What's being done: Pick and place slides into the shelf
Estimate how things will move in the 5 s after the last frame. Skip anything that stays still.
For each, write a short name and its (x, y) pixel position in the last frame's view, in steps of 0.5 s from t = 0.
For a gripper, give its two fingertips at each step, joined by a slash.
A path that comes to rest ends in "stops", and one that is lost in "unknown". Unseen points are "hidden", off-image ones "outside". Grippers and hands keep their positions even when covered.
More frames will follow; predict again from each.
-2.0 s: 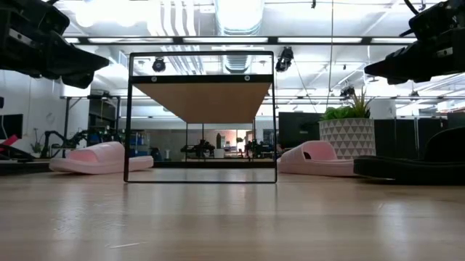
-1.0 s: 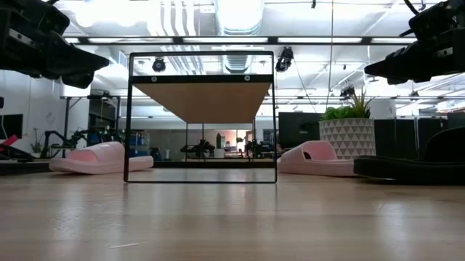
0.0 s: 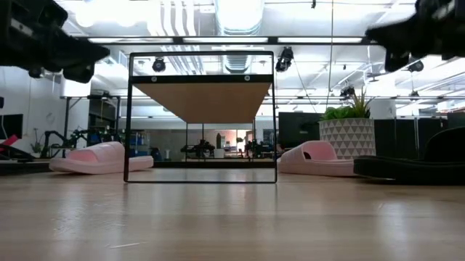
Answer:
pink slide sandal: (320, 160) (320, 160) (320, 160) (320, 160) (320, 160) (320, 160) (320, 160) (320, 158) (319, 147) (321, 105) (321, 46)
robot's left gripper: (107, 55)/(107, 55) (113, 20)/(112, 19) (127, 27)/(119, 18) (127, 27)/(119, 19) (131, 35)/(122, 28) stops
robot's right gripper: (365, 32)/(365, 32) (369, 6)/(369, 7) (339, 10)/(335, 14) (316, 34)/(311, 36) (312, 99)/(308, 94) (318, 145)/(314, 137) (308, 149)/(306, 142) (308, 149)/(307, 145) (310, 143)/(310, 143) (309, 97)/(309, 97) (302, 42)/(302, 42)

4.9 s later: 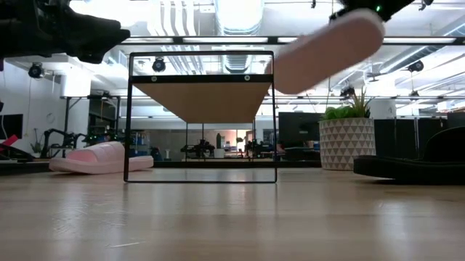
pink slide sandal: (325, 51) (307, 25) (275, 21) (243, 37) (222, 53) (217, 54) (212, 59) (207, 65) (207, 67) (206, 64) (203, 65)
robot's right gripper: (306, 53)/(306, 53) (284, 16)/(284, 16) (257, 4)/(257, 4) (218, 20)/(218, 20) (206, 34)/(206, 34) (201, 36)/(201, 36) (197, 45)/(197, 45) (193, 47)/(193, 47) (194, 50)/(192, 47) (196, 40)/(190, 33) (200, 34)/(193, 30)

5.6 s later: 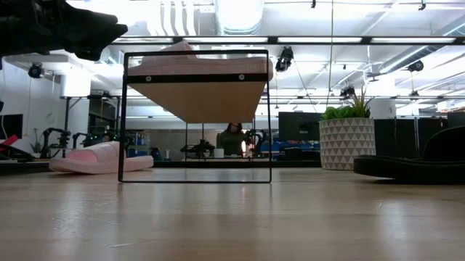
robot's left gripper: (130, 32)/(121, 25) (130, 52)/(131, 49) (113, 56)/(114, 50) (109, 76)/(108, 73) (102, 47)/(104, 43) (108, 83)/(108, 81) (106, 115)/(106, 110) (105, 141)/(105, 135) (106, 147)/(103, 141) (109, 145)/(105, 136) (98, 146)/(93, 137)
robot's right gripper: outside outside outside outside outside outside outside/(253, 0) (259, 1)/(254, 4) (262, 6)/(256, 8) (262, 6)/(256, 8) (264, 9)/(259, 12)

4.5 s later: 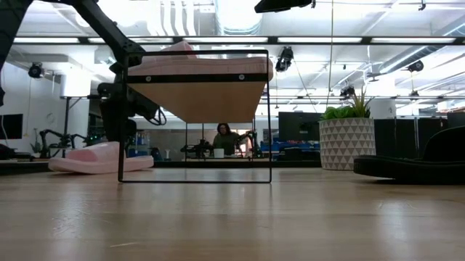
pink slide sandal: (102, 159) (95, 159) (91, 159) (95, 127) (103, 91) (129, 39) (154, 17) (173, 3) (185, 2) (198, 2) (205, 1)
robot's left gripper: (109, 145)/(105, 136) (98, 146)/(93, 137) (91, 145)/(91, 144) (93, 118)/(93, 118) (106, 74)/(106, 74) (137, 25)/(137, 25) outside outside outside outside outside
robot's right gripper: (262, 6)/(256, 8) (264, 9)/(259, 12) (266, 12)/(261, 14) (265, 11)/(260, 13) (264, 10)/(260, 13) outside outside outside outside outside outside

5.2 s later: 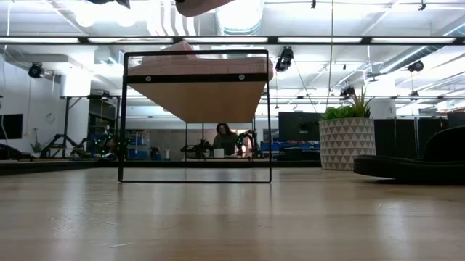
pink slide sandal: (205, 1) (204, 1) (210, 1) (222, 2) (233, 7) (233, 9) (230, 8) (230, 8) (229, 8) (227, 7) (225, 7)
robot's left gripper: outside outside outside outside outside outside (213, 9)/(213, 4) (225, 21)/(225, 17) (228, 19)/(228, 18) (226, 15)/(226, 14) (221, 16)/(221, 15)

